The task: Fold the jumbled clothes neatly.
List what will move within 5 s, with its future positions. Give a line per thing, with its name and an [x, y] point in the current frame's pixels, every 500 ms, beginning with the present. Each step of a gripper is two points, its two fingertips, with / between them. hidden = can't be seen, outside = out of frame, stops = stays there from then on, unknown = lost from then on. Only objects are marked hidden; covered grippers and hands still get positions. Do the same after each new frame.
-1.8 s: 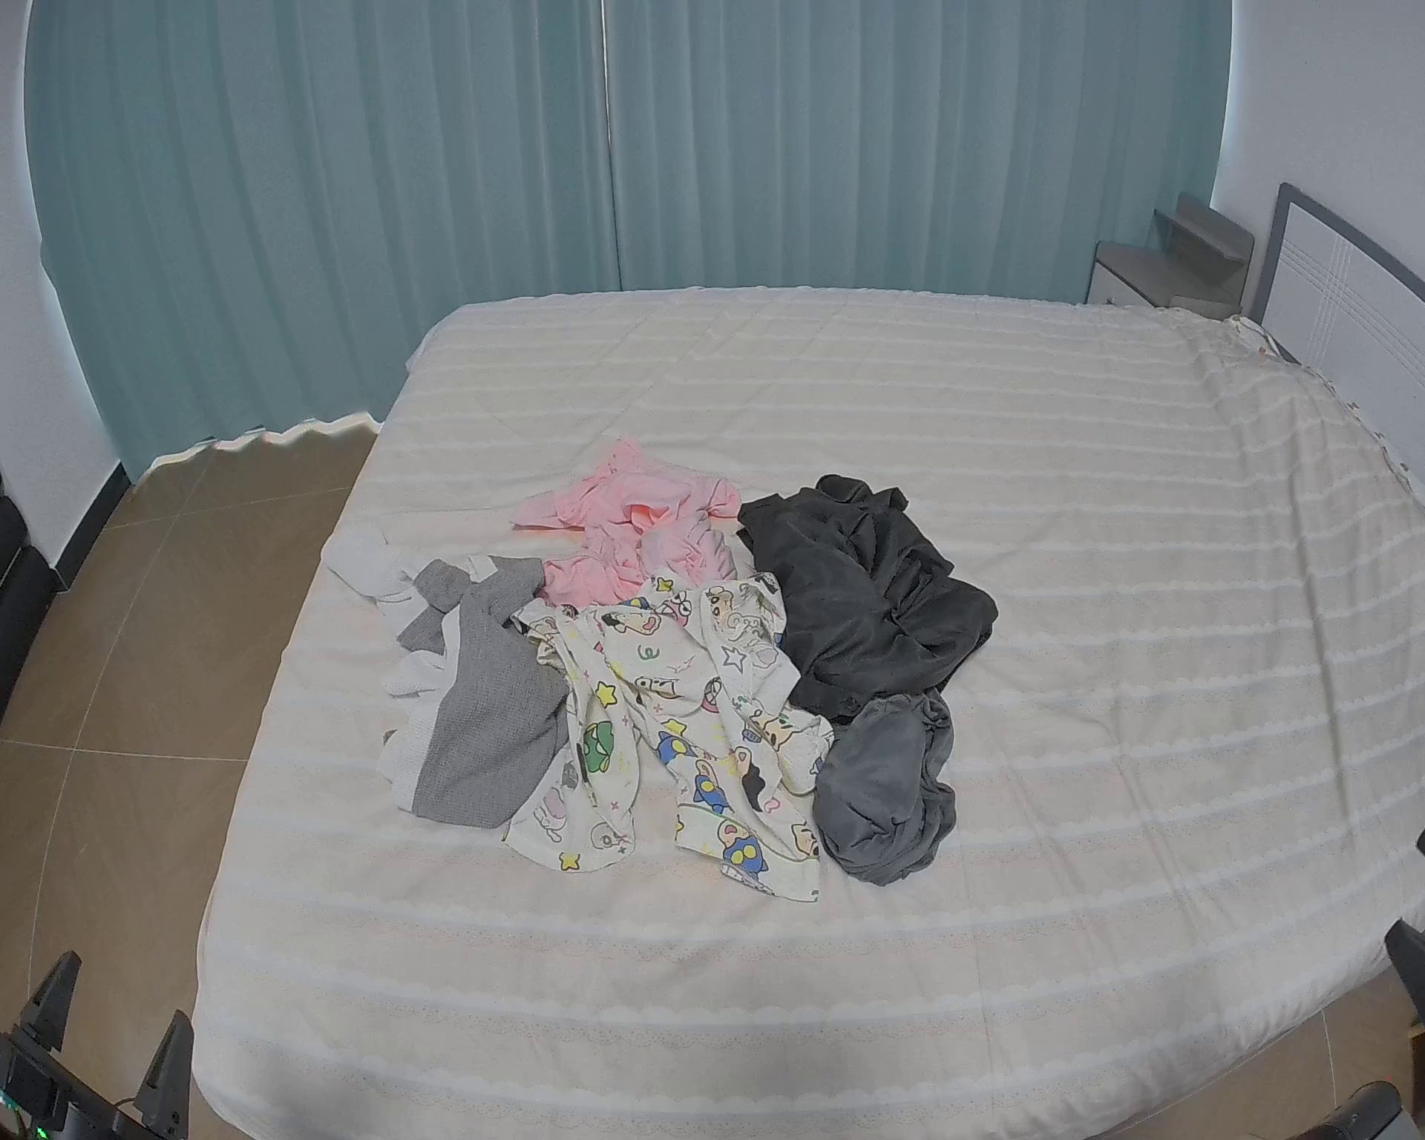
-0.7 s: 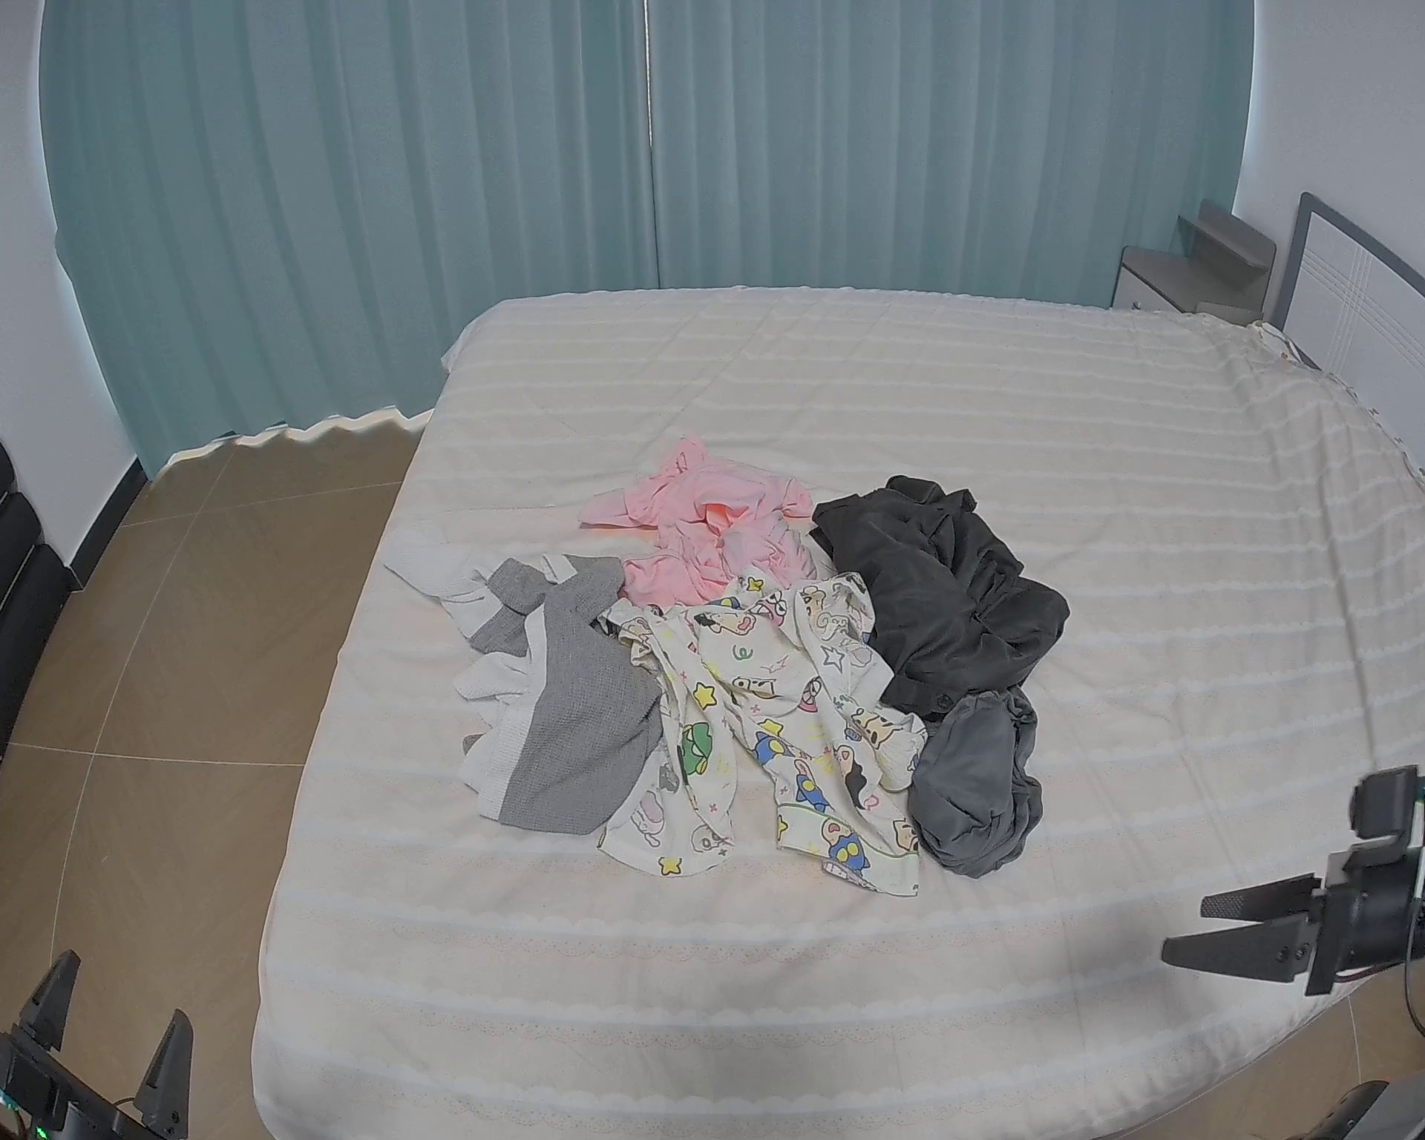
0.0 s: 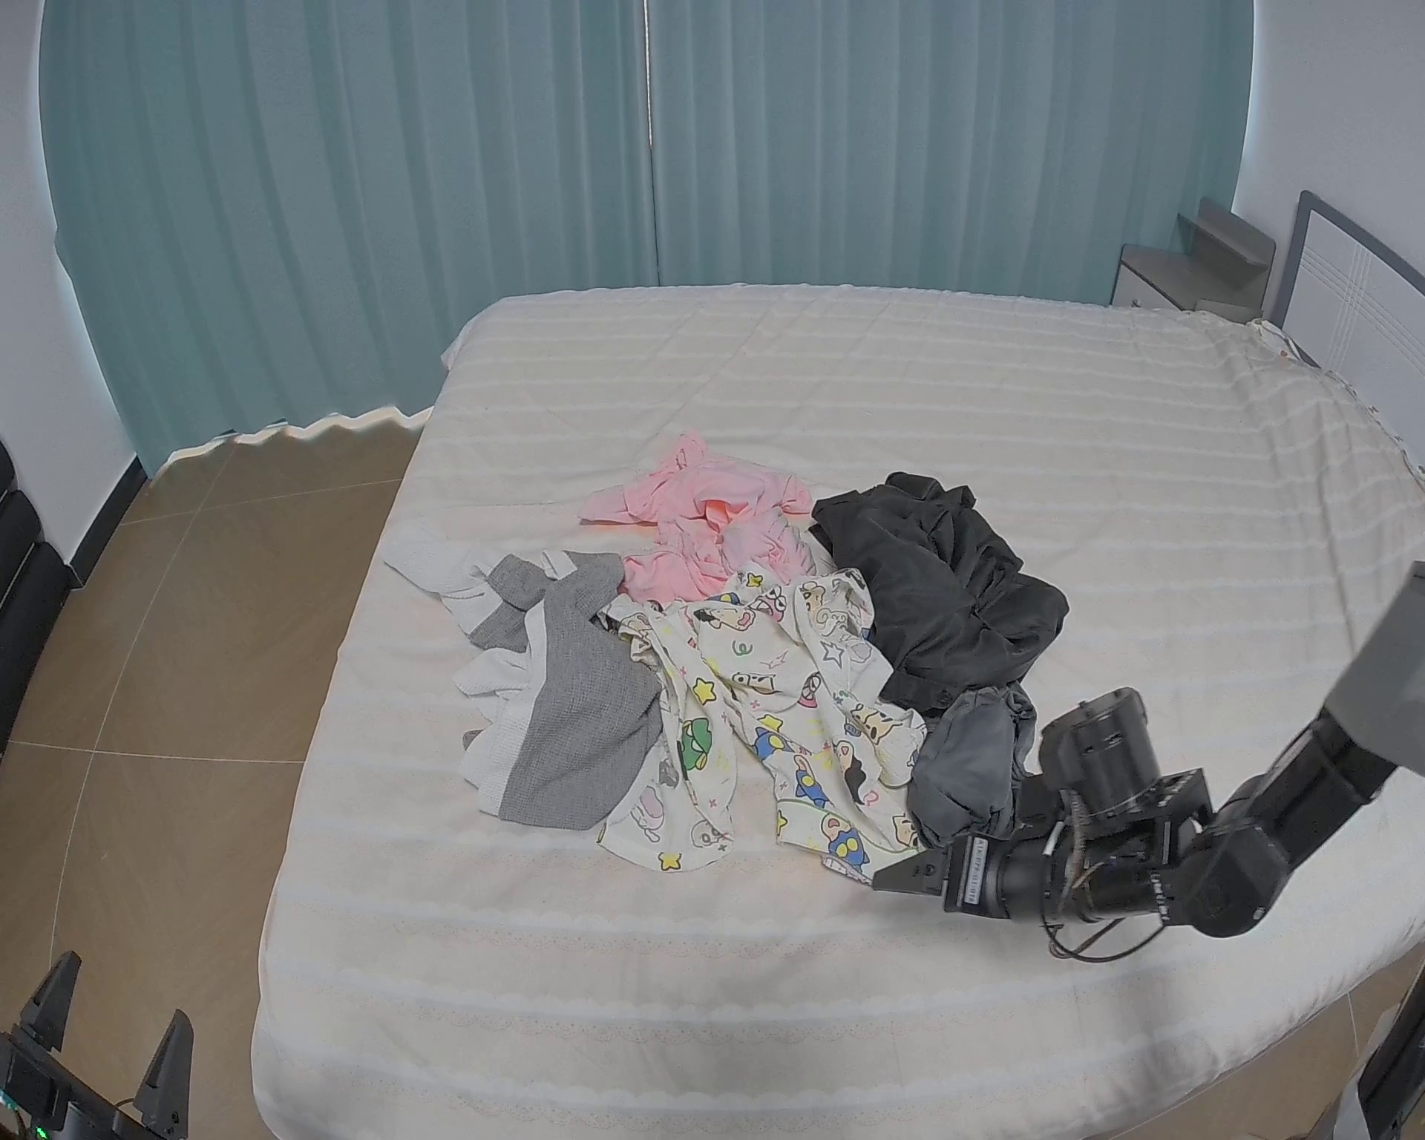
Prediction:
robot's right gripper: [876, 871]/[969, 893] [841, 835]/[932, 863] [819, 811]/[903, 844] [852, 811]/[879, 822] [852, 803]/[856, 805] [891, 712]/[895, 715] [888, 754]/[896, 756] [802, 812]/[897, 833] [780, 810]/[869, 834] [778, 806]/[786, 808] [789, 763]/[794, 764]

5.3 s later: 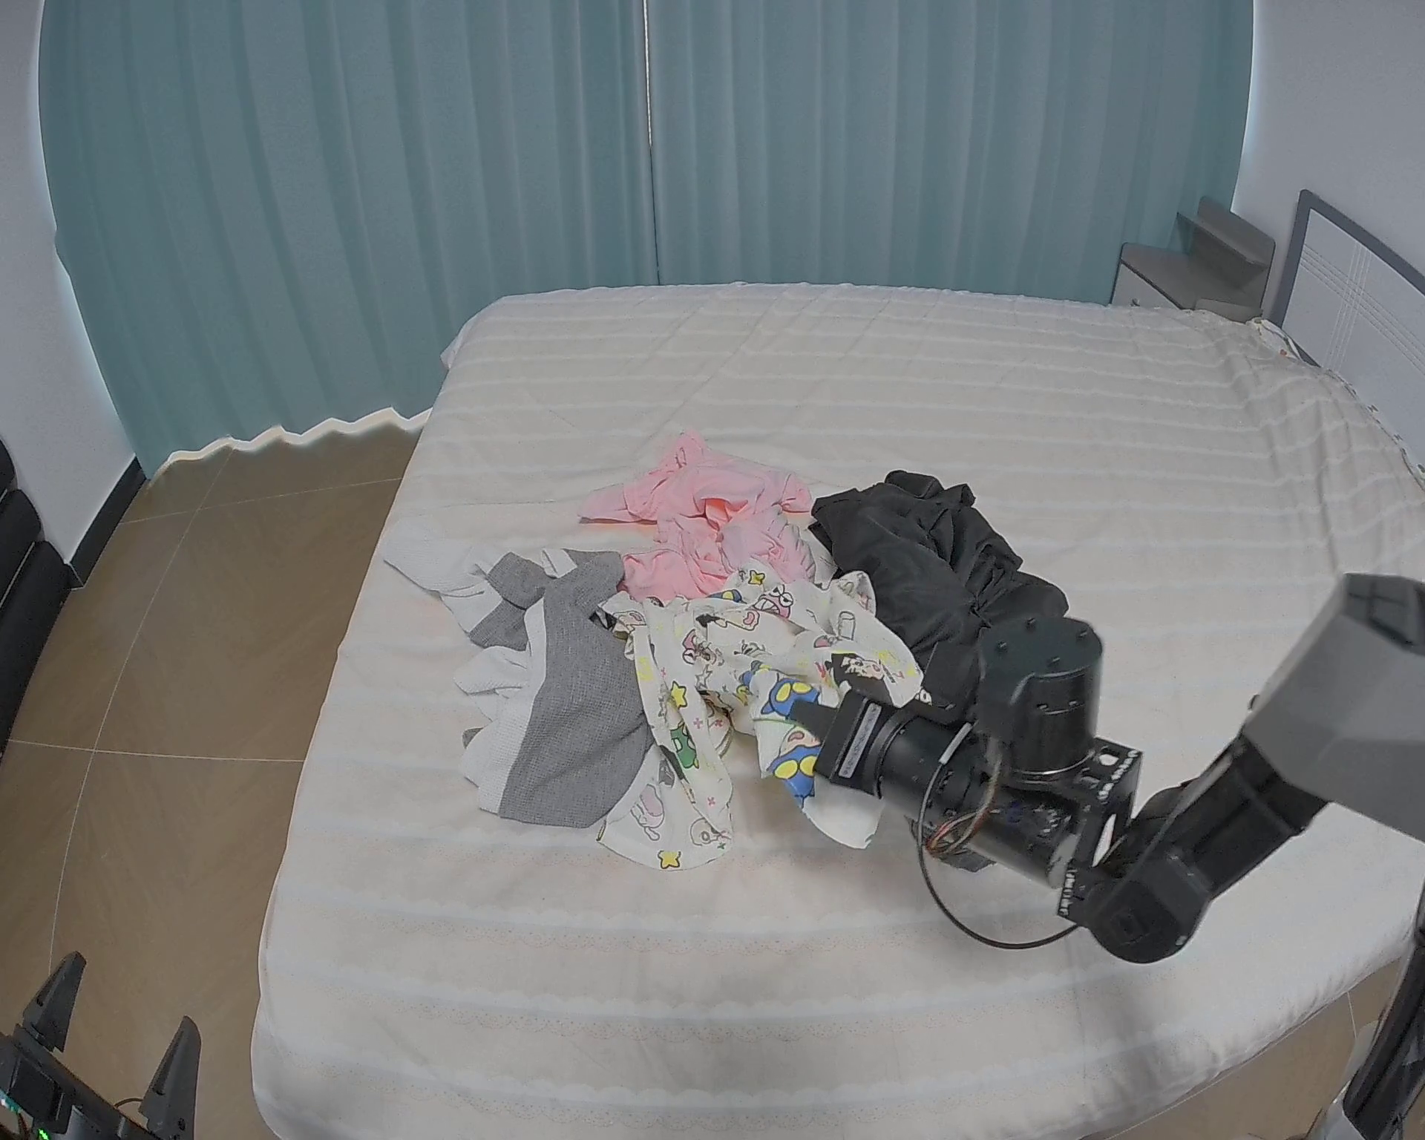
white cartoon-print pajama shirt: [757, 697] [797, 692] [868, 663] [939, 634] [968, 625] [981, 627] [986, 632] [995, 633] [1010, 634] stops
robot's left gripper: [78, 963]/[182, 1026] [21, 884]/[115, 1008] [218, 798]/[295, 947] [520, 816]/[601, 939] [663, 859]/[778, 953] [655, 859]/[801, 927] [715, 785]/[877, 819] [668, 795]/[830, 826] [575, 832]/[725, 870] [664, 826]/[804, 883] [708, 831]/[832, 882]
robot's right gripper: [797, 695]/[802, 697] [866, 552]/[870, 556] [911, 405]/[914, 411] [1007, 90]/[1005, 104] [1054, 42]/[1051, 57] [1075, 70]/[1072, 84] [1074, 91]/[1071, 105] [1083, 96]/[1080, 109] [1137, 105]/[1135, 117] stops

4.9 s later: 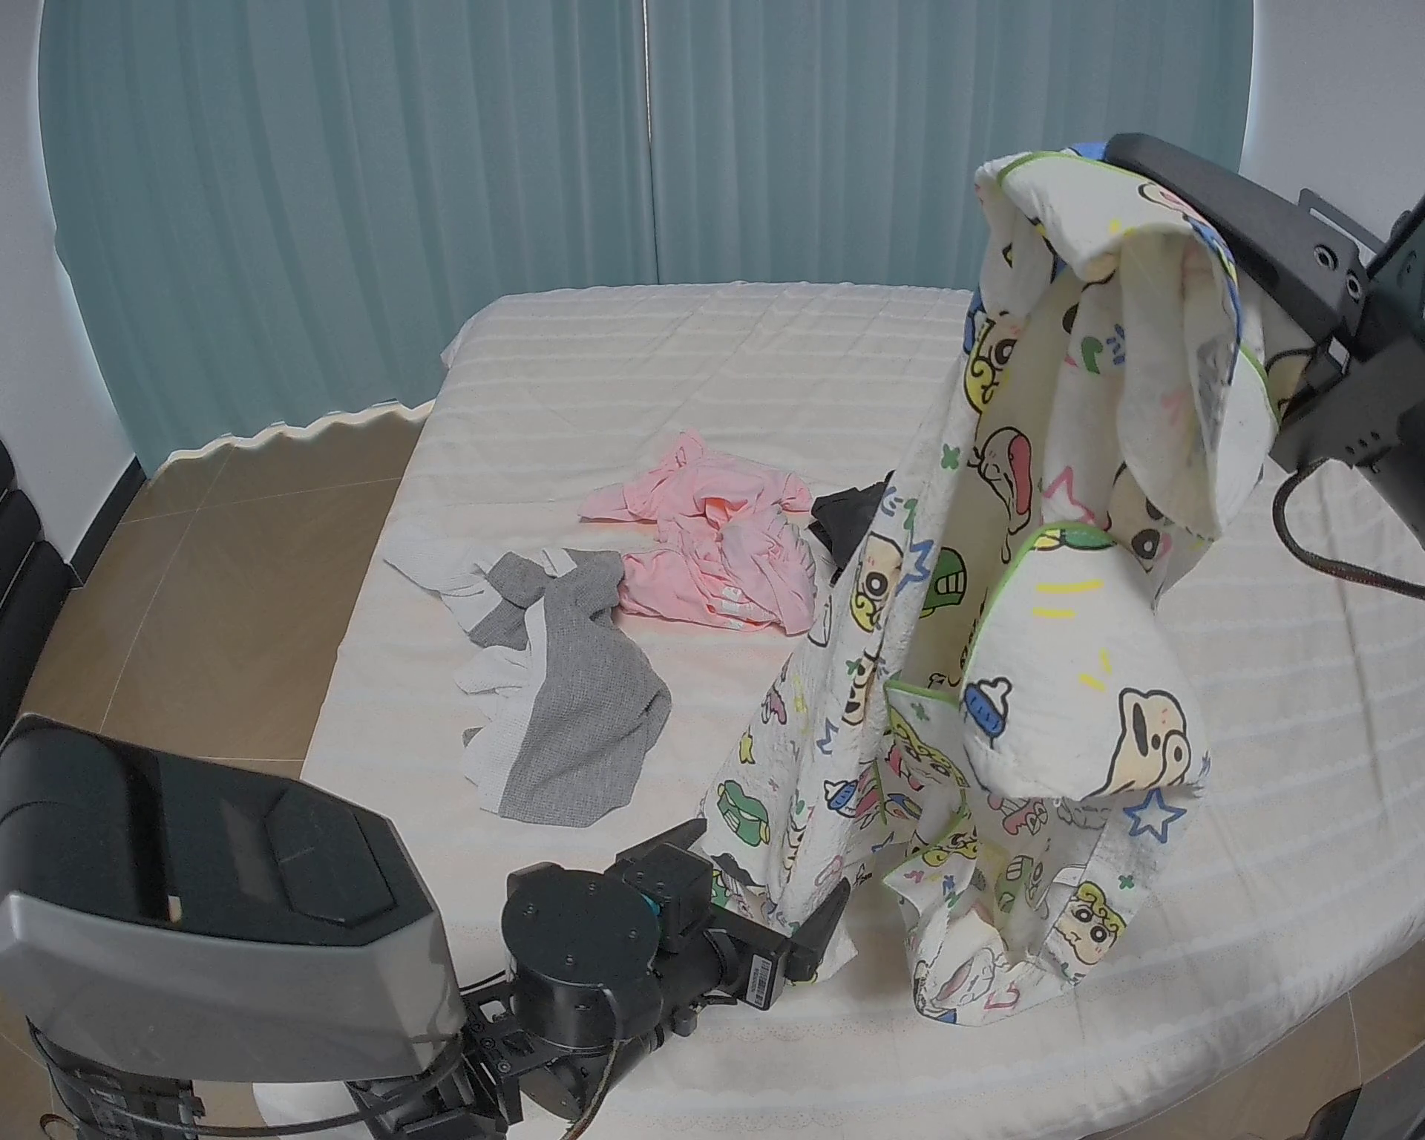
white cartoon-print pajama shirt: [1013, 635] [1020, 637] [1002, 679] [922, 737] [862, 707] [835, 728] [836, 729] [842, 743] [843, 741] [846, 747] [846, 753]
robot's left gripper: [698, 819]/[834, 873] [767, 869]/[773, 871] [721, 805]/[728, 807] [524, 617]/[531, 618] [373, 483]/[380, 482] [337, 512]/[343, 512] [338, 520]/[345, 521] [342, 535]/[348, 536] [347, 544]/[353, 545] stops
robot's right gripper: [1136, 114]/[1133, 126] [1146, 115]/[1143, 127] [1177, 272]/[1175, 281] [1254, 530]/[1253, 533] [1403, 469]/[1398, 471] [1388, 537]/[1383, 538] [1384, 542]/[1378, 543] [1400, 536]/[1394, 537] stops

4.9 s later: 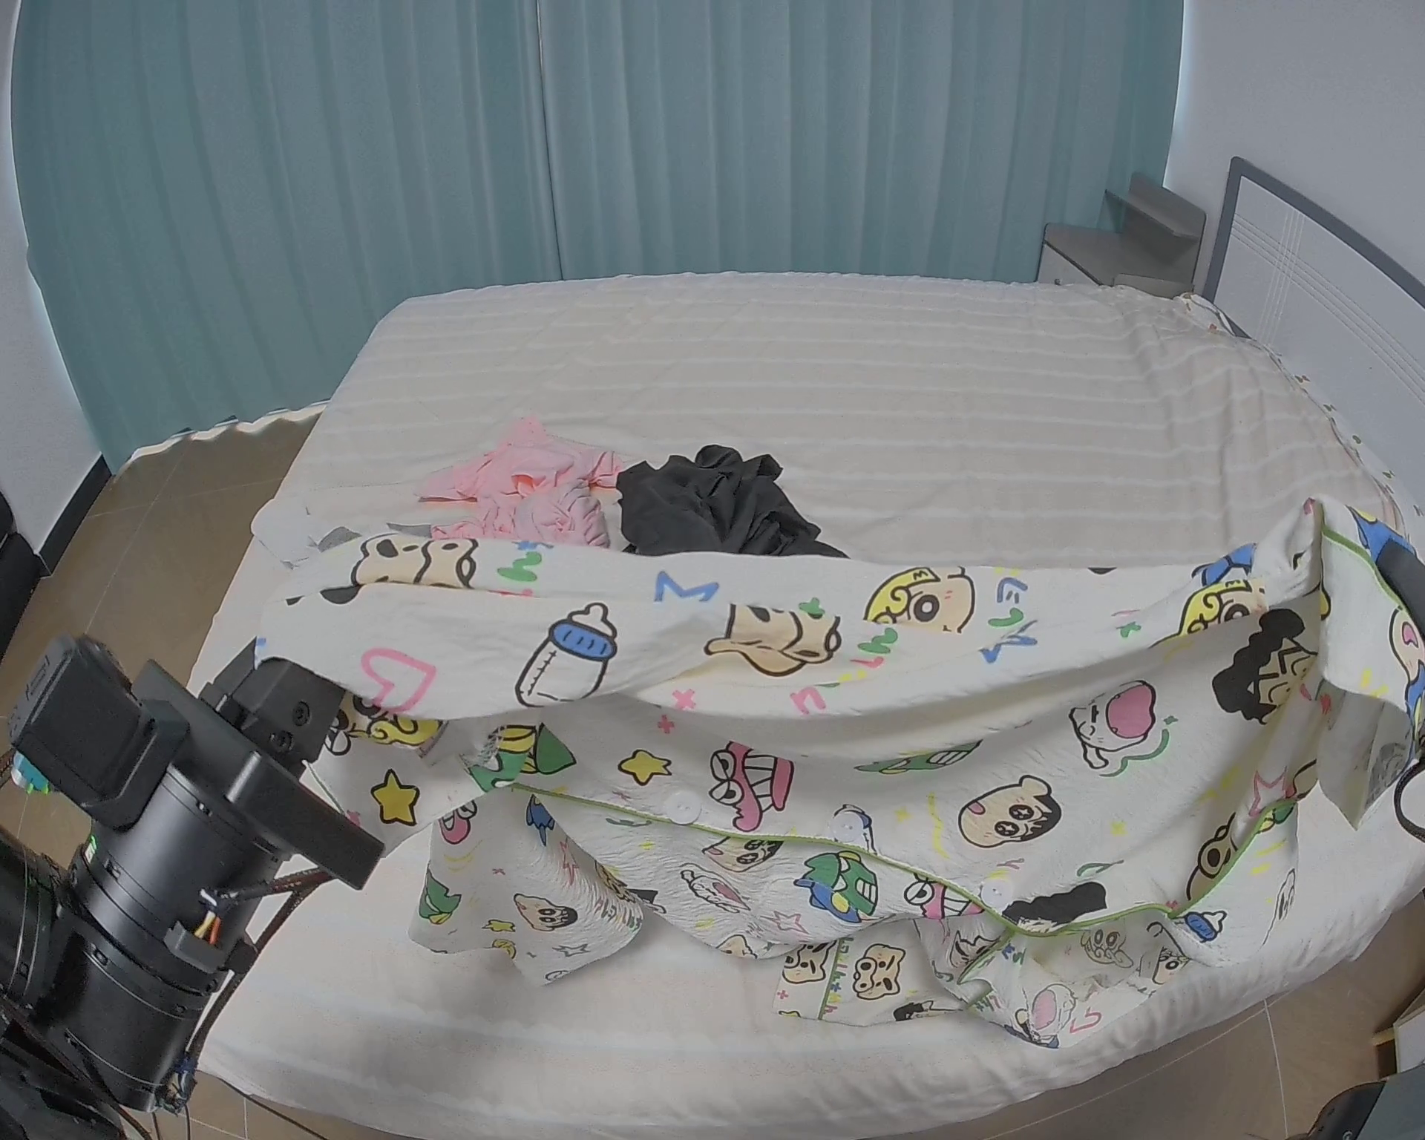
white cartoon-print pajama shirt: [846, 753] [846, 753] [843, 757] [842, 761] [844, 760] [847, 758] [852, 749] [863, 758] [878, 802] [931, 856] [907, 853]
robot's left gripper: [350, 547]/[356, 548] [351, 550]/[357, 551] [353, 556]/[359, 557] [352, 555]/[359, 556] [353, 557]/[360, 558] [356, 559]/[362, 560] [359, 561]/[365, 562] [341, 565]/[347, 567] [339, 616]/[346, 619] [412, 784]/[419, 788] [469, 773]/[476, 775]
robot's right gripper: [1405, 533]/[1399, 534] [1402, 536]/[1397, 537] [1395, 542]/[1391, 543] [1392, 541]/[1387, 542] [1386, 538]/[1381, 539] [1388, 535]/[1383, 536] [1391, 533]/[1387, 535] outside outside [1365, 590]/[1361, 591] [1251, 568]/[1251, 571]

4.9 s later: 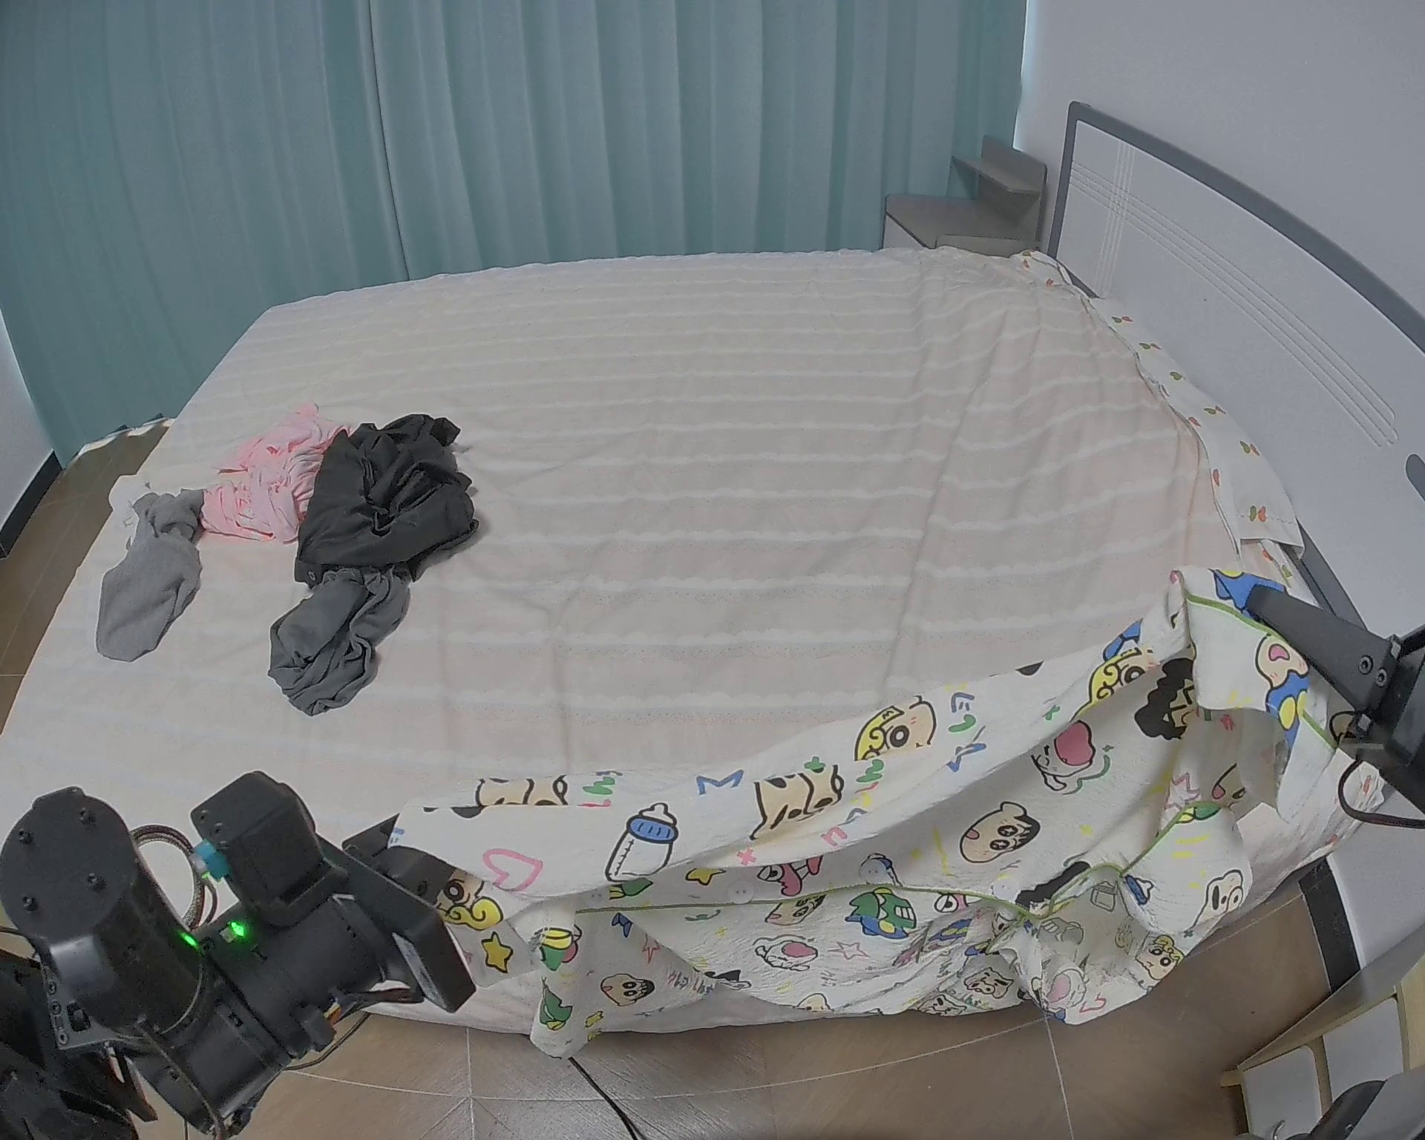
white cartoon-print pajama shirt: [913, 851] [883, 864] [853, 878] [828, 893] [813, 920] [813, 908] [797, 917] stops
robot's left gripper: [464, 790]/[470, 793] [515, 689]/[521, 690] [562, 670]/[568, 671] [589, 695]/[594, 696] [593, 748]/[605, 747] [502, 698]/[602, 676] [415, 669]/[505, 637] [383, 745]/[472, 707] [364, 808]/[432, 753] stops
robot's right gripper: [1265, 576]/[1264, 579] [1192, 514]/[1193, 517] [1114, 509]/[1116, 512] [1035, 552]/[1038, 555] [985, 629]/[999, 638] [1022, 536]/[1069, 593] [1060, 560]/[1097, 625] [1109, 680]/[1142, 738] [1103, 828]/[1136, 860] [1078, 847]/[1114, 876] [1070, 866]/[1088, 875]

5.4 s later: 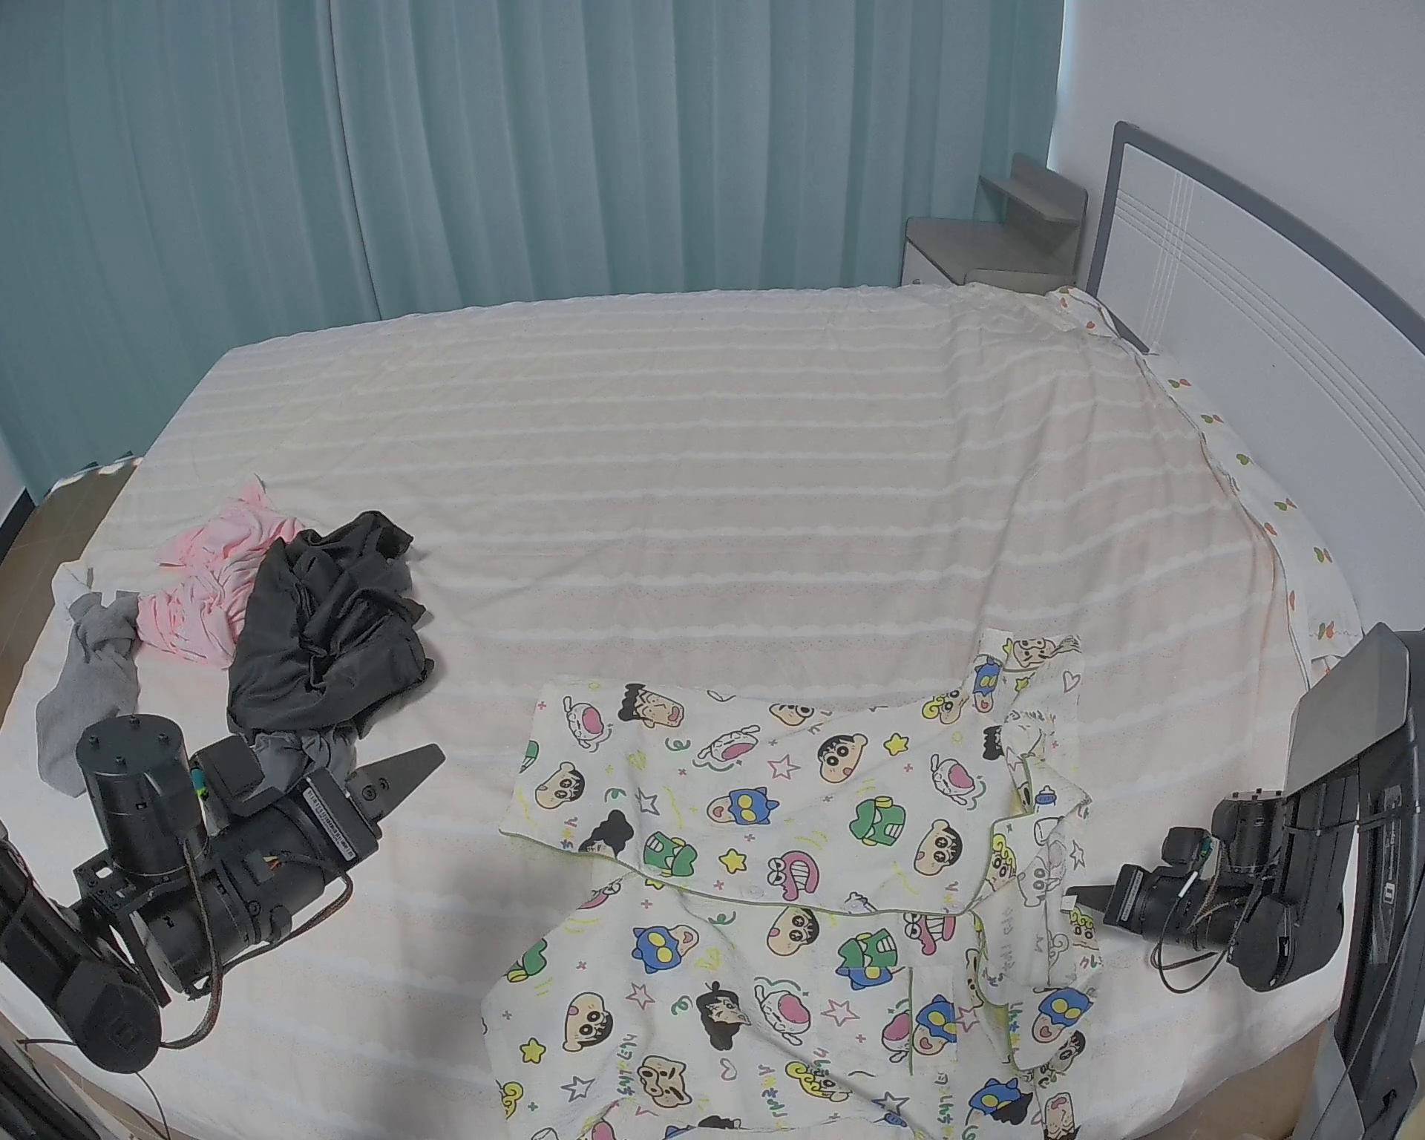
white cartoon-print pajama shirt: [797, 917] [797, 917] [797, 917] [802, 917] [815, 916] [822, 915] [822, 915] [823, 915] [826, 915] [838, 912] [855, 904]
robot's right gripper: [1070, 884]/[1073, 885] [1050, 876]/[1100, 897] [1065, 892]/[1072, 895] [1085, 876]/[1087, 877] [1151, 824]/[1153, 825] [1145, 817]/[1174, 832] [1148, 805]/[1188, 842] [1146, 832]/[1164, 851] [1165, 823]/[1167, 825] [1200, 794]/[1201, 796] [1214, 792]/[1216, 794]

